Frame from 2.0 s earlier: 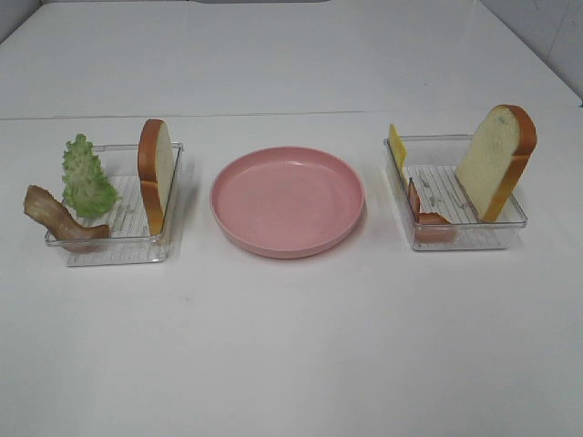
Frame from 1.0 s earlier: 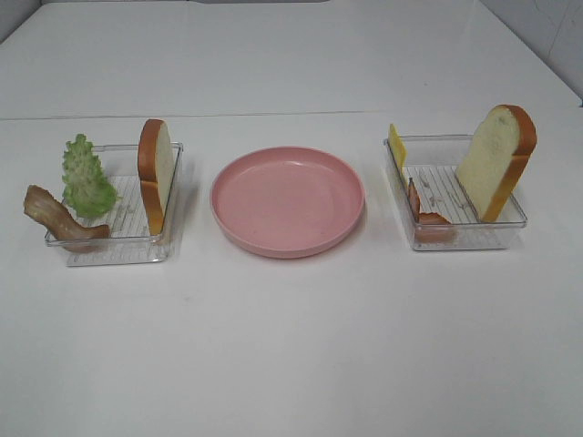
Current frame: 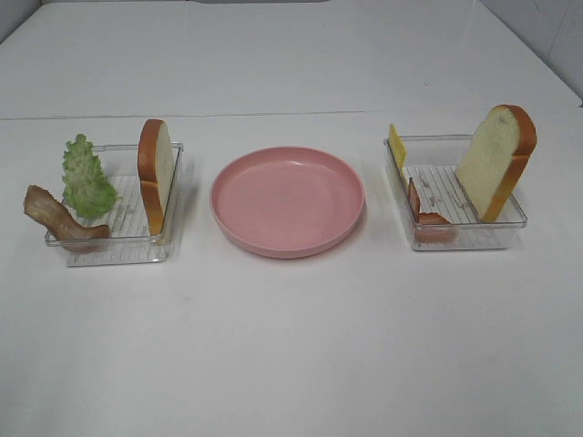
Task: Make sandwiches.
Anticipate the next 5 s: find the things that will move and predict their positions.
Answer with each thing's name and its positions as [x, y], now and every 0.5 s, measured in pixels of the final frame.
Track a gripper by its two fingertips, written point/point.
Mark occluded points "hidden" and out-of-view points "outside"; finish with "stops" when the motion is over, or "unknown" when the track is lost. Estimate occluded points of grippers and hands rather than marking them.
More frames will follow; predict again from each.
bread slice: [156, 177] [156, 177] [156, 177] [156, 177] [156, 177] [155, 177] [162, 144] [201, 99] [278, 138] [292, 170] [290, 184]
left gripper: outside outside outside outside [123, 144]/[186, 147] [129, 159]/[174, 166] [134, 114]/[165, 125] [161, 72]/[196, 79] [233, 122]/[267, 120] [250, 153]/[282, 152] [244, 167]/[291, 157]

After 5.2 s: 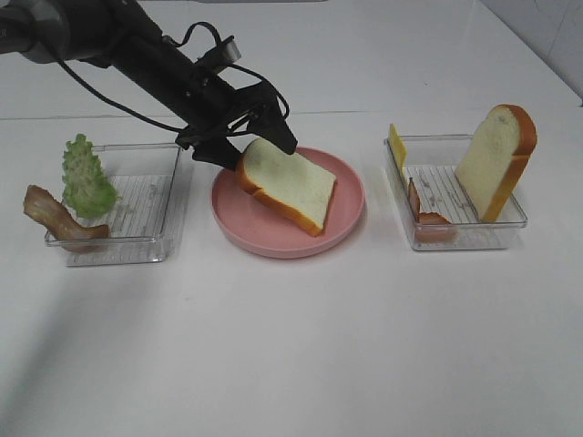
bread slice: [286, 186] [281, 196] stops
green lettuce leaf: [88, 179] [88, 179] [88, 179] [88, 179] [88, 179] [88, 179] [89, 180] [102, 159] [161, 113] [255, 105] [305, 159]
left gripper: [237, 169]/[293, 153] [199, 133]/[257, 131] [153, 76]/[220, 78] [57, 44]/[128, 46] [31, 120]/[101, 129] [48, 155]/[103, 163] [65, 167]/[92, 172] [92, 143]/[99, 144] [153, 97]/[160, 97] [243, 94]/[250, 91] [295, 145]/[304, 142]

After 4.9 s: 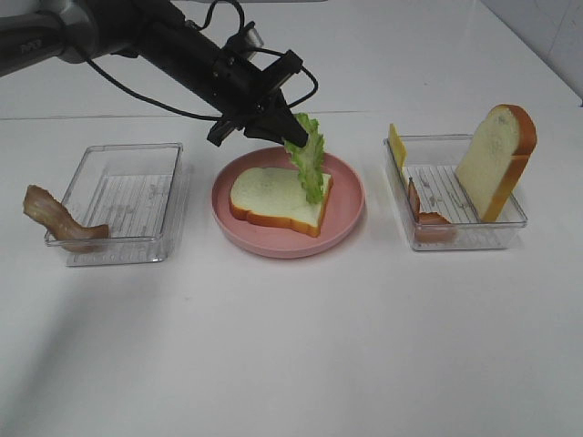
green lettuce leaf: [306, 157] [298, 167] [291, 177] [283, 187] stops
brown bacon strip: [64, 221] [64, 221] [64, 221] [64, 221] [64, 221] [64, 221] [64, 221] [64, 222] [64, 223] [65, 225] [77, 202]
left gripper: [299, 147]/[306, 143] [269, 138]/[290, 133] [239, 129]/[274, 124] [207, 117]/[255, 112] [146, 64]/[201, 65] [68, 45]/[125, 50] [0, 116]/[40, 120] [6, 187]/[24, 191] [24, 202]/[38, 205] [42, 217]/[53, 219] [57, 191]/[65, 192]

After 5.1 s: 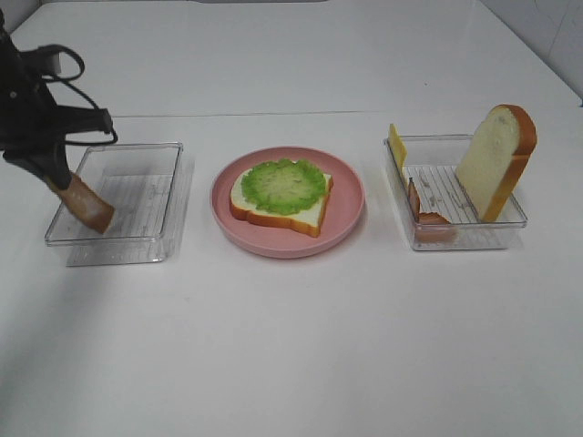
brown bacon strip: [79, 198] [170, 118] [273, 117] [315, 157] [294, 176] [281, 184] stops
left gripper: [59, 187]/[67, 188] [155, 110]/[162, 107] [264, 108]/[270, 104] [310, 146]/[316, 143] [276, 169]/[289, 166] [229, 164]/[274, 158] [169, 148]/[230, 144] [94, 137]/[146, 138] [20, 126]/[62, 133] outside outside

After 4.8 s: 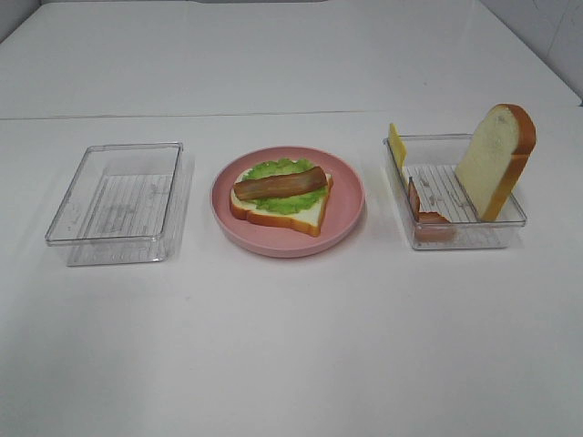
pinkish bacon strip: [428, 216] [428, 216] [428, 216] [428, 216] [428, 216] [428, 216] [428, 216] [429, 216] [419, 202] [333, 135] [256, 117]
right gripper: outside outside outside [434, 149]/[498, 153] [406, 172]/[457, 175] [399, 189]/[433, 191] [401, 197]/[427, 198] [407, 200]/[419, 200] [406, 183]/[412, 182] [338, 107]/[343, 111] [267, 86]/[271, 92]

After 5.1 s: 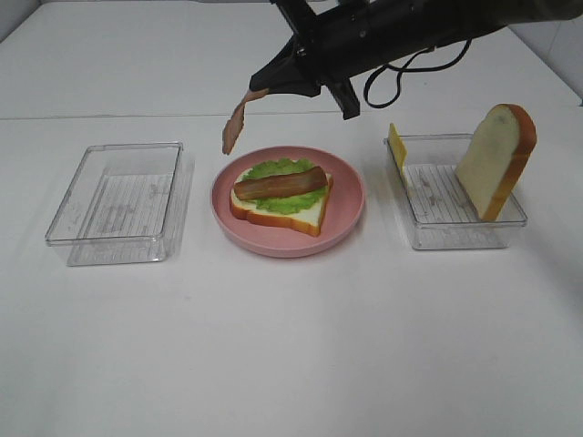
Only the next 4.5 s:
pinkish bacon strip: [238, 117] [242, 142] [242, 136] [258, 160] [278, 173] [298, 185] [307, 191] stops
yellow cheese slice: [397, 153] [397, 153] [397, 153] [397, 153] [397, 153] [397, 153] [397, 153] [397, 153] [400, 155] [402, 136]
right gripper: [250, 86]/[253, 91] [245, 108]/[249, 113] [249, 105]/[253, 111] [272, 134]/[281, 141] [293, 136]/[317, 144] [314, 138]/[353, 148] [354, 113]/[401, 121] [379, 125]/[424, 129] [391, 149]/[416, 149] [397, 129]/[407, 126]

